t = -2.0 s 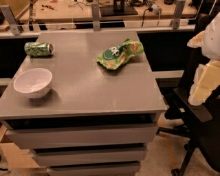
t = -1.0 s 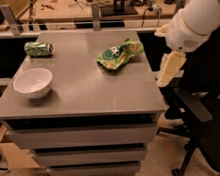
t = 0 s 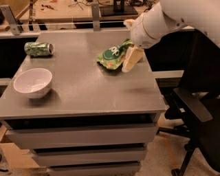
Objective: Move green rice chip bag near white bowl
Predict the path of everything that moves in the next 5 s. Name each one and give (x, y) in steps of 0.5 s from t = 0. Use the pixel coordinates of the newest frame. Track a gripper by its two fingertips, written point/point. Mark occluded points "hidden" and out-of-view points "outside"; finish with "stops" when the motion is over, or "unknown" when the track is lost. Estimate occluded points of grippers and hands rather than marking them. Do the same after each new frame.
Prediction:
green rice chip bag: (120, 54) (120, 54) (120, 54) (120, 54) (119, 54) (119, 53) (119, 53) (120, 53) (119, 52) (118, 48) (116, 49)
robot gripper: (124, 23)/(125, 71) (122, 25)/(125, 71) (118, 26)/(125, 71) (113, 27)/(124, 70) (112, 31)/(123, 68) (113, 38)/(121, 65) (113, 44)/(120, 62) (115, 46)/(118, 59) (115, 45)/(118, 54) (115, 40)/(117, 48) (113, 41)/(115, 48)

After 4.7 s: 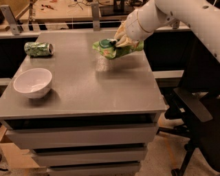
green rice chip bag: (118, 47) (115, 50) (110, 56) (102, 64) (96, 73) (90, 79) (82, 79) (74, 79) (73, 81) (75, 84) (77, 87)
robot gripper: (114, 39)/(117, 46) (112, 42)/(114, 49) (107, 47)/(110, 54) (100, 56)/(104, 62) (96, 65)/(100, 71) (90, 72)/(94, 78) (82, 73)/(86, 78) (74, 73)/(79, 78) (70, 71)/(78, 80) (66, 69)/(80, 83) (63, 67)/(81, 86)

